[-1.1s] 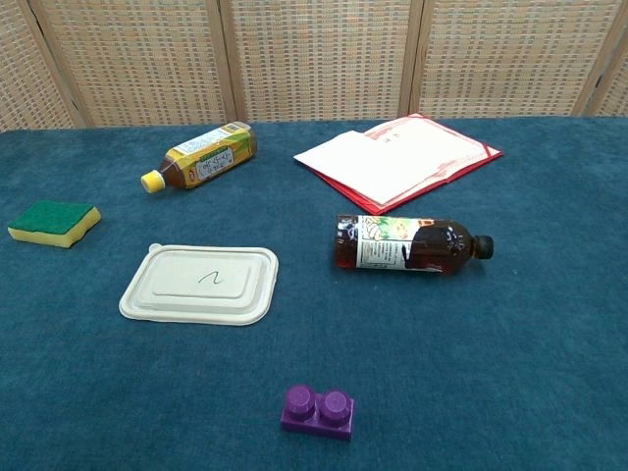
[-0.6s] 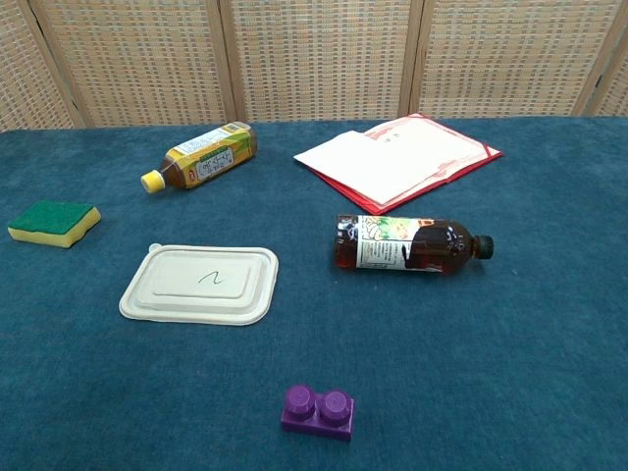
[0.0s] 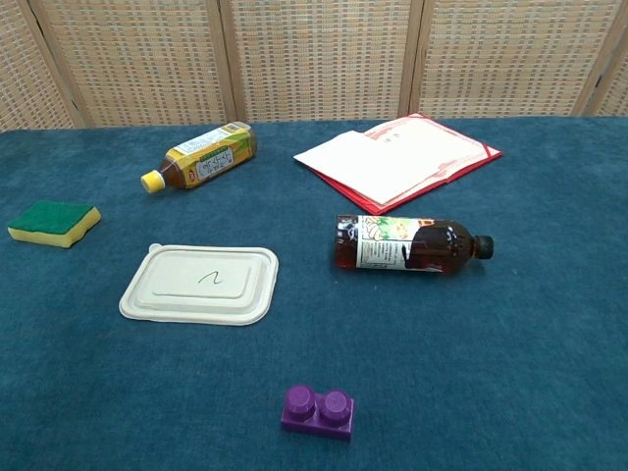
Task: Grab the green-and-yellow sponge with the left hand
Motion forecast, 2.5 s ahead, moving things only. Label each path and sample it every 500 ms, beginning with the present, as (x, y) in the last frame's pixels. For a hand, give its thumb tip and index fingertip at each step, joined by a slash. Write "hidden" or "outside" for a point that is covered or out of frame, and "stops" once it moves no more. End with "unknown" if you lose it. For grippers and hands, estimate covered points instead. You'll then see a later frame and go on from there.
green-and-yellow sponge: (55, 224) (55, 224) (59, 220) (65, 213) (77, 262) (61, 266)
left robot hand: outside (22, 220)/(54, 170) (47, 236)/(76, 189) (63, 232)/(80, 192) (72, 283)/(97, 238) (56, 287)/(81, 242)

